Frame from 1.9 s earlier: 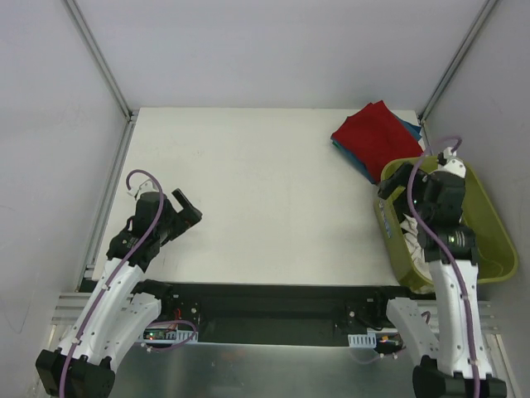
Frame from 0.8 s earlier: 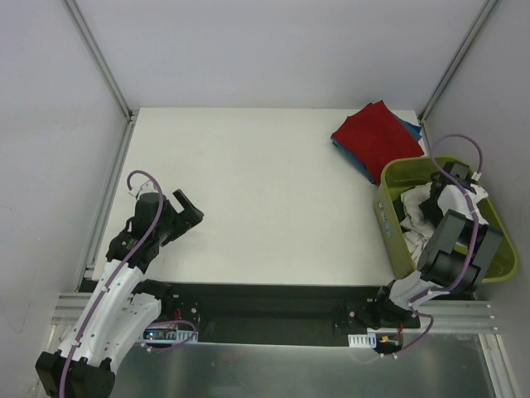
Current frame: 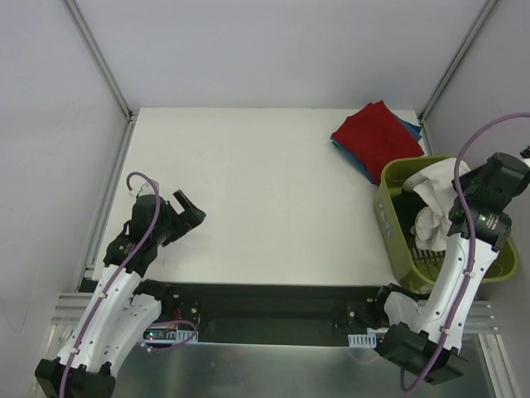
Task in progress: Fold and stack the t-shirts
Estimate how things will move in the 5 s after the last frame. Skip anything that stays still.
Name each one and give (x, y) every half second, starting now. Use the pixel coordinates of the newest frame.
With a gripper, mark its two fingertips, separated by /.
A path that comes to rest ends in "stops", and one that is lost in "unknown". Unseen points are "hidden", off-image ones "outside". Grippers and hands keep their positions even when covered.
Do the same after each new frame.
white t-shirt with green sleeves: (434, 206) (364, 164) (286, 191) (263, 223) (263, 222) (263, 222) (253, 225) (251, 211) (243, 213) (246, 213) (248, 211)
robot's left gripper: (180, 228)/(204, 213) (181, 229)/(204, 214) (181, 232)/(205, 217) (180, 238)/(204, 221) (198, 259)/(218, 242) (219, 247)/(219, 246) (199, 182)/(200, 181) (134, 160)/(134, 160) (136, 140)/(137, 139) (185, 153)/(213, 144) (210, 256)/(237, 247)
robot's right gripper: (469, 177)/(469, 178) (379, 113)/(379, 113) (272, 130)/(272, 129) (305, 180)/(333, 178) (294, 236)/(320, 233) (294, 238)/(295, 238) (328, 199)/(328, 199) (412, 178)/(412, 178) (396, 168)/(396, 168) (347, 199)/(347, 199) (340, 207)/(340, 207)

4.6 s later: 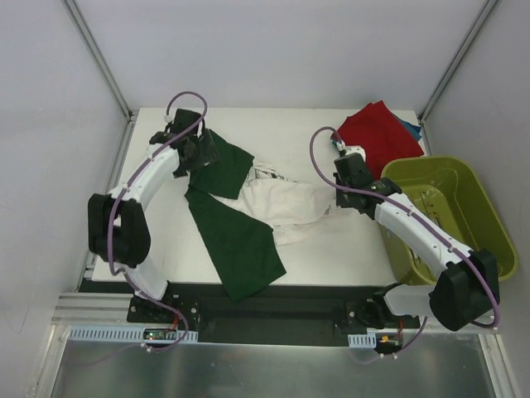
white t-shirt with green sleeves: (248, 211) (248, 211) (248, 211) (248, 210) (272, 199) (214, 213) (239, 230) (266, 227) (267, 227) (267, 227) (265, 216)
robot's left gripper: (188, 171)/(215, 161) (210, 284)/(236, 275) (226, 295)/(246, 289) (242, 283)/(243, 283) (198, 189)/(199, 189) (31, 131)/(31, 131) (113, 66)/(114, 65) (180, 93)/(204, 96) (180, 128)/(210, 127) (187, 232)/(214, 221) (193, 220)/(218, 208)
robot's right gripper: (344, 198)/(344, 198) (339, 206)/(339, 206) (338, 210)/(338, 210) (341, 210)/(341, 210) (353, 199)/(353, 199) (394, 182)/(394, 182) (398, 158)/(398, 157) (317, 147)/(338, 148) (312, 168)/(338, 167) (301, 229)/(328, 226) (295, 226)/(321, 224)

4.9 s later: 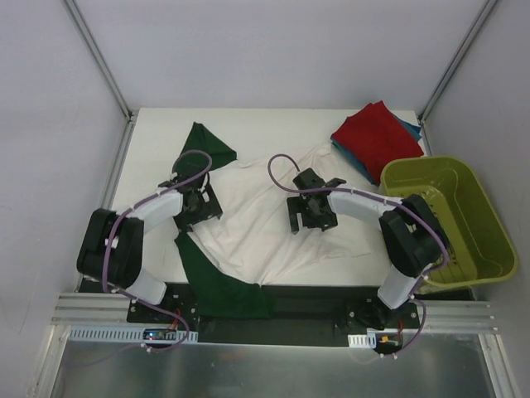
white t-shirt with green sleeves: (267, 225) (255, 178) (255, 177) (255, 177) (255, 177) (255, 177) (253, 177) (252, 180) (251, 184) (251, 183) (236, 188)
robot's left gripper: (192, 228)/(218, 216) (195, 163)/(218, 151) (187, 238)/(210, 223) (200, 266)/(206, 259) (203, 259)/(210, 252) (205, 253)/(206, 252) (171, 245)/(171, 244) (149, 250)/(149, 249) (154, 248)/(155, 248) (154, 248)/(155, 247) (105, 201)/(105, 201)
robot's right gripper: (297, 232)/(322, 228) (290, 183)/(314, 183) (301, 216)/(326, 215) (313, 222)/(339, 225) (317, 222)/(344, 226) (322, 223)/(349, 228) (335, 224)/(363, 232) (333, 219)/(360, 229) (333, 230)/(349, 235) (334, 229)/(337, 230) (351, 174)/(351, 174)

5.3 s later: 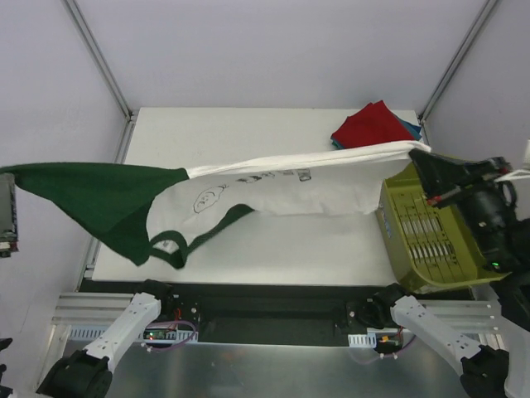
white t-shirt with green sleeves: (214, 197) (235, 206) (253, 221) (261, 231) (261, 234) (261, 242) (261, 245) (261, 245) (261, 245) (257, 235) (248, 212)
robot's left gripper: (12, 169)/(12, 168) (72, 65)/(73, 64) (185, 110)/(185, 109) (189, 125)/(190, 125) (173, 160)/(173, 160) (169, 202)/(170, 201) (173, 232)/(174, 232) (160, 247)/(181, 222) (180, 218)/(202, 199) (185, 196)/(206, 180) (183, 166)/(205, 150)
robot's right gripper: (412, 148)/(412, 148) (391, 127)/(391, 127) (336, 157)/(336, 157) (331, 156)/(331, 156) (337, 159)/(337, 159) (344, 173)/(344, 173) (348, 187)/(348, 187) (332, 195)/(359, 195) (308, 196)/(333, 197) (308, 186)/(331, 190) (307, 173)/(331, 176)

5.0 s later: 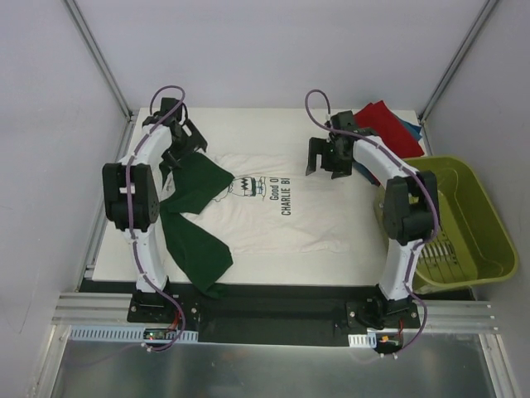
robot's left gripper: (183, 166)/(205, 150) (184, 227)/(204, 213) (193, 197)/(199, 193) (193, 187)/(198, 184) (194, 164)/(200, 161) (178, 167)/(200, 153) (186, 183)/(197, 176) (195, 176)/(198, 174) (195, 180)/(197, 179) (191, 175)/(198, 171) (195, 176)/(195, 176)
robot's right gripper: (307, 173)/(331, 176) (314, 227)/(340, 228) (320, 223)/(347, 223) (322, 225)/(350, 224) stops

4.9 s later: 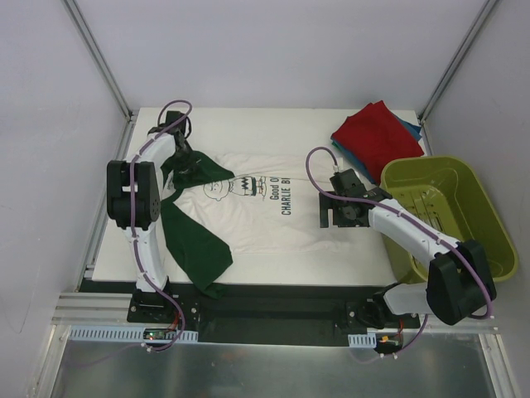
robot's left gripper: (195, 173)/(196, 172) (201, 193)/(202, 192) (208, 202)/(208, 202) (215, 209)/(221, 204) (180, 216)/(196, 201) (182, 205)/(183, 204) (177, 215)/(178, 214) (176, 203)/(182, 198) (182, 202)/(182, 202) (179, 204)/(179, 203) (164, 200)/(186, 181)

